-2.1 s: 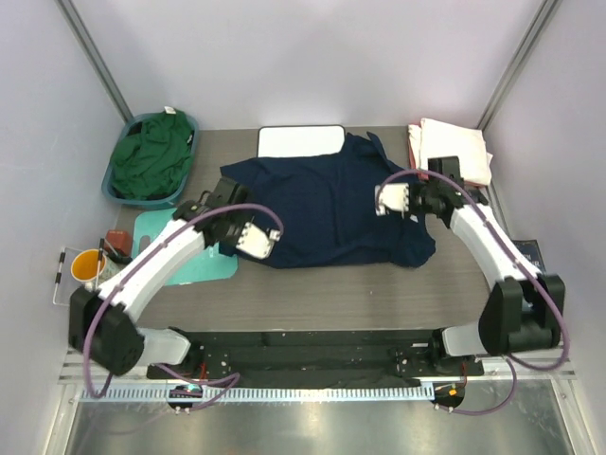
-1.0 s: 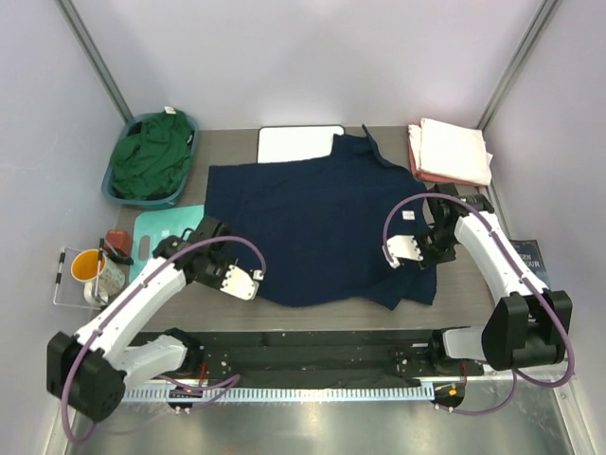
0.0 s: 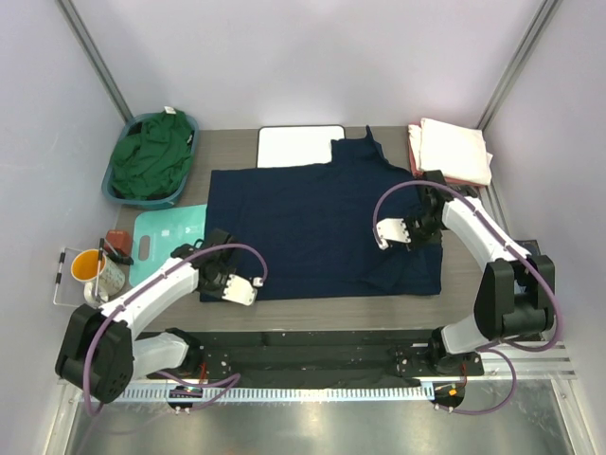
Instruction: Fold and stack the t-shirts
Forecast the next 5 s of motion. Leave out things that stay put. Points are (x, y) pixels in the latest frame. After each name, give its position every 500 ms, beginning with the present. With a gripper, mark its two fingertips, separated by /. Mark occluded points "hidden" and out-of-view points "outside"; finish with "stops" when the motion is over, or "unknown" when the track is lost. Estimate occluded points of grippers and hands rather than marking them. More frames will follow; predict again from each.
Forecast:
navy blue t-shirt: (325, 229) (324, 223) (323, 218) stops
robot's left gripper: (202, 281)/(202, 281) (200, 259)/(200, 260) (200, 249)/(200, 250) (204, 237)/(204, 237) (198, 216)/(195, 241) (188, 196)/(190, 227) (189, 198)/(191, 229) (190, 198)/(192, 229) (190, 198)/(192, 229) (190, 197)/(192, 228) (195, 196)/(197, 227)
robot's right gripper: (419, 243)/(419, 243) (414, 225)/(414, 225) (408, 199)/(408, 199) (402, 190)/(402, 190) (395, 189)/(394, 167) (392, 200)/(390, 175) (380, 238)/(373, 218) (373, 234)/(368, 214) (371, 233)/(367, 212) (370, 228)/(368, 206) (355, 160)/(361, 141)

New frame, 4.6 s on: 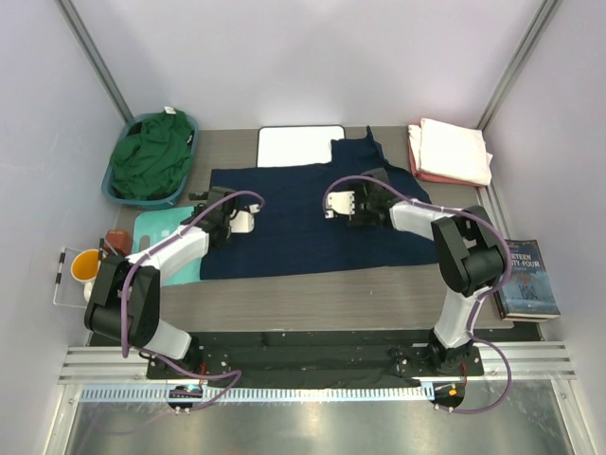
navy blue t-shirt: (322, 216) (322, 216) (322, 216) (322, 216) (322, 217) (322, 226) (322, 245) stops
robot's left gripper: (191, 197)/(193, 228) (195, 196)/(197, 227) (205, 232)/(201, 263) (216, 257)/(204, 286) (217, 264)/(213, 273) (212, 288)/(211, 289) (206, 308)/(205, 309) (220, 197)/(225, 234) (220, 166)/(237, 189) (222, 172)/(235, 190) (215, 176)/(222, 194)
robot's right gripper: (365, 211)/(365, 189) (357, 160)/(363, 141) (394, 232)/(396, 206) (404, 284)/(401, 259) (398, 265)/(397, 249) (402, 269)/(402, 269) (413, 302)/(409, 292) (387, 236)/(394, 212) (389, 160)/(408, 151) (378, 158)/(394, 153) (377, 161)/(391, 157)

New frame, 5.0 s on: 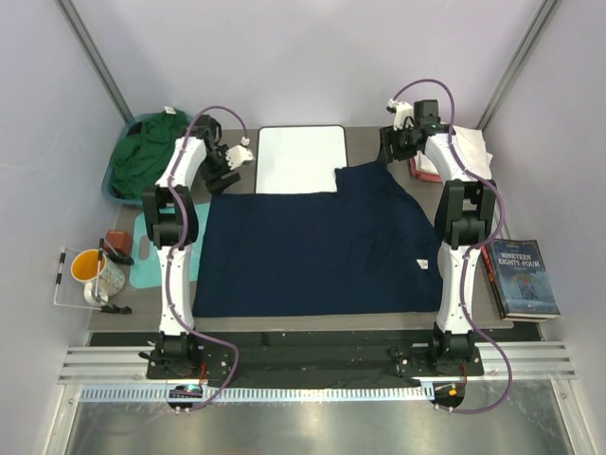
navy blue t-shirt: (322, 249) (322, 249) (322, 249) (322, 249) (322, 249) (321, 252) (320, 255) (320, 266) (318, 272) (317, 276) (317, 277)
robot's left gripper: (214, 176)/(221, 194) (213, 185)/(217, 202) (215, 196)/(215, 197) (215, 196)/(215, 197) (215, 196)/(216, 196) (211, 194)/(211, 194) (204, 206)/(204, 207) (198, 235)/(198, 235) (194, 245)/(194, 245) (191, 264)/(191, 264) (189, 272)/(189, 272)
robot's right gripper: (377, 161)/(390, 157) (377, 162)/(390, 158) (375, 170)/(387, 167) (376, 163)/(380, 161) (378, 162)/(378, 162) (386, 142)/(386, 142) (391, 188)/(391, 188) (402, 212)/(402, 212) (402, 246)/(402, 246) (407, 256)/(407, 256) (406, 277)/(406, 277)

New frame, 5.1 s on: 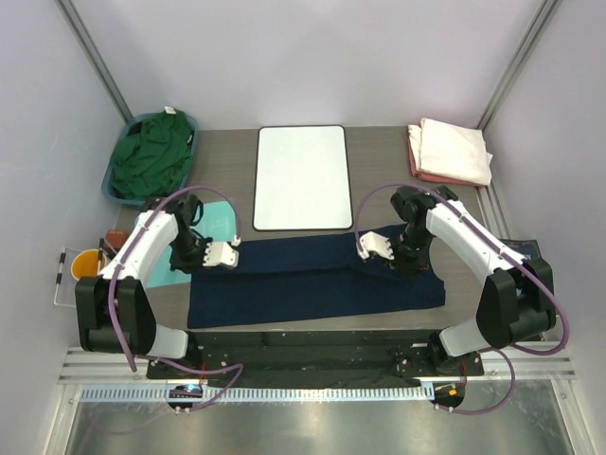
robot's left gripper: (189, 272)/(189, 273) (191, 271)/(187, 290) (194, 242)/(194, 263) (200, 240)/(201, 258) (202, 252)/(202, 253) (204, 253)/(204, 253) (207, 253)/(207, 253) (208, 251)/(208, 252) (208, 252)/(208, 252) (210, 253)/(210, 253) (213, 251)/(213, 252)
robot's right gripper: (406, 278)/(406, 278) (412, 293)/(409, 282) (385, 255)/(385, 242) (371, 236)/(371, 236) (367, 250)/(367, 250) (367, 263)/(367, 263) (367, 259)/(367, 259) (374, 255)/(374, 255) (371, 277)/(371, 277) (372, 303)/(372, 303) (368, 254)/(368, 254)

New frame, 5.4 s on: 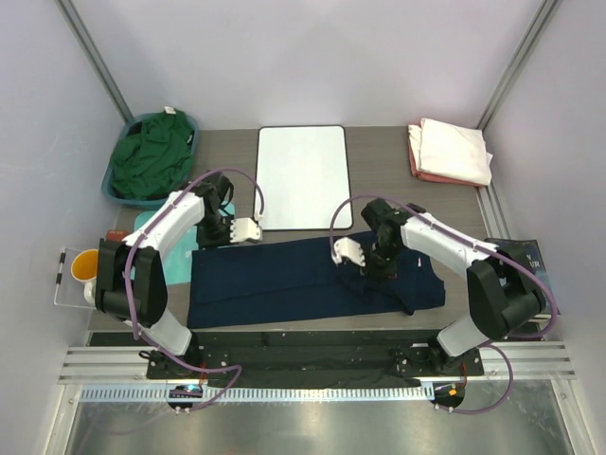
robot's left gripper: (212, 250)/(212, 250) (210, 252)/(210, 252) (218, 237)/(218, 238) (222, 237)/(220, 252) (221, 240)/(217, 258) (222, 240)/(218, 258) (223, 239)/(218, 257) (222, 240)/(218, 256) (219, 250)/(219, 251) stops
robot's right gripper: (374, 283)/(374, 283) (377, 307)/(377, 307) (389, 235)/(389, 235) (394, 252)/(398, 244) (394, 217)/(396, 204) (399, 218)/(396, 204) (405, 238)/(400, 226) (405, 236)/(401, 226) (402, 232)/(402, 232) (395, 210)/(395, 210) (380, 195)/(380, 195)

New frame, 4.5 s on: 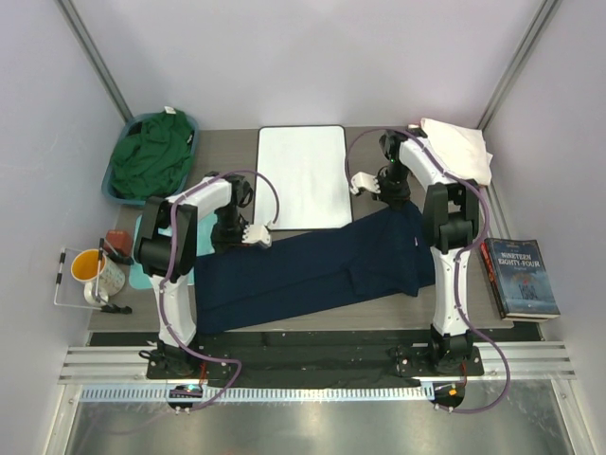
navy blue t-shirt: (319, 269) (315, 267) (309, 262) (302, 255) (295, 247) (289, 237) (289, 237) (289, 237) (289, 237) (296, 243) (314, 253)
robot's left gripper: (220, 254)/(220, 255) (221, 252)/(221, 253) (217, 261)/(217, 261) (214, 266)/(214, 266) (215, 267)/(215, 268) (218, 270)/(218, 271) (215, 249)/(214, 268) (194, 227)/(197, 232) (200, 192)/(200, 192) (213, 192)/(213, 192) (208, 192)/(208, 193)
robot's right gripper: (395, 210)/(395, 210) (380, 195)/(380, 195) (380, 187)/(380, 187) (373, 167)/(373, 167) (339, 153)/(339, 153) (307, 142)/(308, 130) (317, 144)/(328, 120) (320, 181)/(320, 181) (309, 253)/(309, 253) (312, 260)/(312, 260) (351, 273)/(351, 273)

